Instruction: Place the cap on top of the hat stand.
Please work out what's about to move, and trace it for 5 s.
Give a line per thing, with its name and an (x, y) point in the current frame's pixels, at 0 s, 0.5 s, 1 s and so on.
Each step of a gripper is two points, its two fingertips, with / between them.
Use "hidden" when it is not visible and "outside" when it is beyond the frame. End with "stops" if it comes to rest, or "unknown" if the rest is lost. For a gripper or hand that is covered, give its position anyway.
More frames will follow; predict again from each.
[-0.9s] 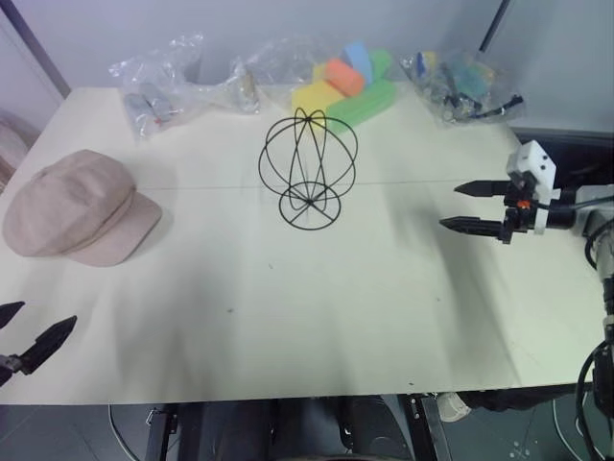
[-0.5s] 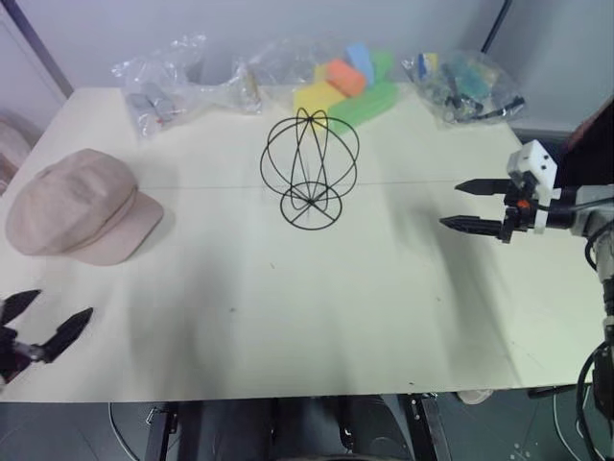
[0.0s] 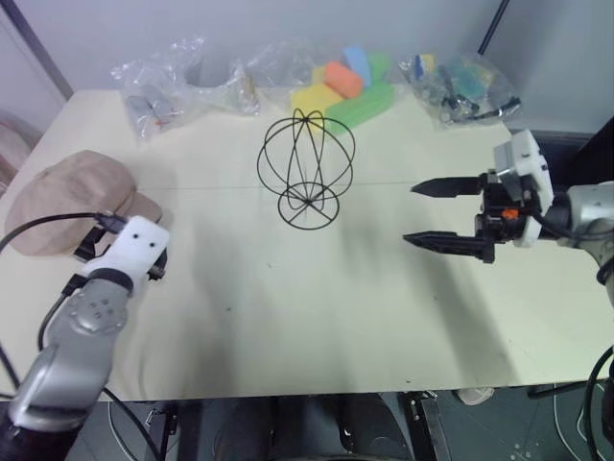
beige newsboy cap: (81, 207) (83, 206) (78, 206) (135, 175) (280, 95) (320, 158) (316, 167) (314, 167) (312, 166) stops
left gripper: (117, 220)/(162, 239) (125, 212)/(158, 232) (117, 214)/(132, 224) (154, 186)/(159, 193) (255, 116)/(255, 124) (296, 172)/(292, 184) (286, 190)/(296, 232) (225, 242)/(249, 281) (205, 214)/(226, 253) (184, 186)/(202, 225) (186, 178)/(205, 216)
right gripper: (411, 189)/(403, 237) (407, 173)/(398, 229) (409, 172)/(400, 228) (420, 167)/(408, 222) (445, 156)/(426, 207) (452, 161)/(428, 209) (439, 188)/(412, 235) (397, 209)/(372, 257) (354, 205)/(344, 238) (311, 201)/(317, 218) (328, 195)/(323, 224)

